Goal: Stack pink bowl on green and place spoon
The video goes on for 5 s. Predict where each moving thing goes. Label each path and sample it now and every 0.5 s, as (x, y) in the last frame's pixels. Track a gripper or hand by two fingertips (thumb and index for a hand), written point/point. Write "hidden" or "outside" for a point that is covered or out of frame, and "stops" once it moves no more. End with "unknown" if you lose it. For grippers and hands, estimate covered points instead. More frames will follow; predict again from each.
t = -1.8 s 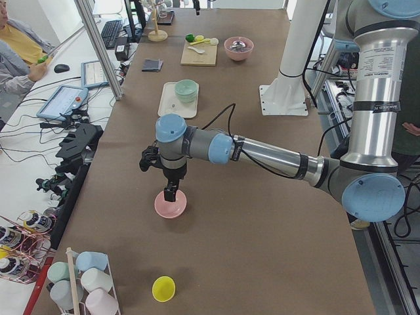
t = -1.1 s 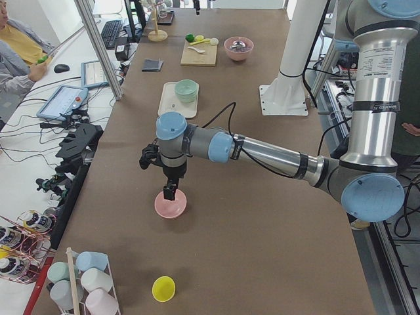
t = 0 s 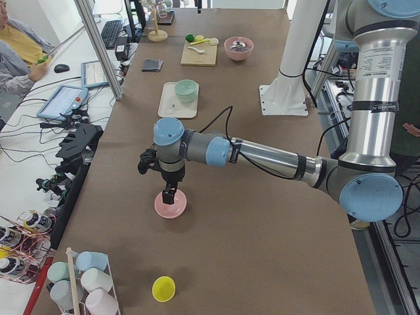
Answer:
robot's left gripper: (171, 202)/(179, 182) (169, 199)/(178, 179) (167, 201)/(176, 181) (163, 202)/(171, 182) (162, 201)/(169, 181) (161, 202)/(169, 182) (152, 212)/(159, 192) stops
robot's right gripper: (198, 12)/(194, 6) (198, 13)/(195, 7) (197, 15)/(195, 10) (188, 31)/(189, 24) (185, 45)/(189, 39) (188, 48)/(191, 43) (188, 49)/(191, 44) (190, 48)/(191, 47) stops

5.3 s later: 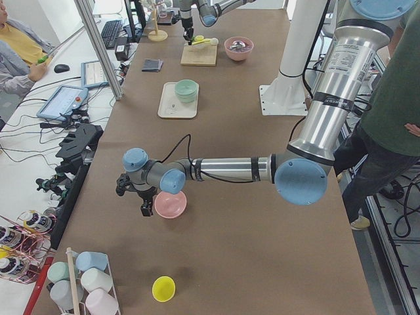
small pink bowl: (171, 203) (171, 203) (166, 177) (162, 149) (160, 119) (171, 87) (177, 86) (184, 86) stops
white spoon: (195, 45) (190, 43) (188, 43) (186, 42) (184, 42) (185, 45) (184, 47) (184, 49) (183, 57) (181, 70) (179, 82)
human hand on the right: (411, 124)/(404, 125) (411, 124)/(404, 125) (414, 127)/(408, 128) (417, 130)/(412, 131) (419, 132)/(416, 133) (418, 131)/(413, 132) (417, 131)/(412, 132) (417, 131)/(412, 132) (417, 132)/(412, 133) stops
robot's left gripper: (151, 215)/(156, 197) (157, 220)/(162, 203) (163, 221)/(166, 210) (156, 187)/(156, 186) (159, 130)/(159, 129) (172, 96)/(172, 95) (182, 90)/(182, 90) (184, 92)/(184, 88) (176, 106)/(178, 91) (171, 116)/(173, 99) (169, 122)/(170, 104)
robot's right gripper: (186, 43)/(187, 43) (183, 42)/(184, 41) (182, 41)/(183, 40) (177, 39)/(178, 38) (176, 40)/(177, 39) (178, 43)/(178, 42) (176, 45)/(176, 45) (174, 48)/(175, 48) (172, 59)/(173, 58) (173, 76)/(174, 75) (175, 68)/(180, 66)

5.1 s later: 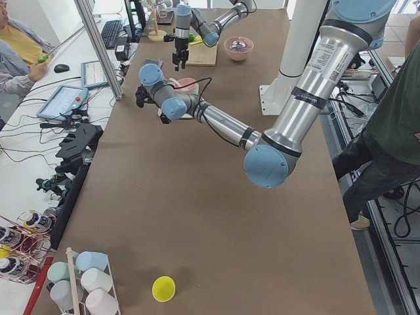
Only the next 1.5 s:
robot's left gripper: (168, 122)/(170, 105) (160, 145)/(165, 127) (151, 178)/(160, 159) (158, 204)/(167, 185)
robot's right gripper: (174, 64)/(180, 62) (177, 33)/(181, 30) (187, 15)/(187, 11) (188, 11)/(188, 6)

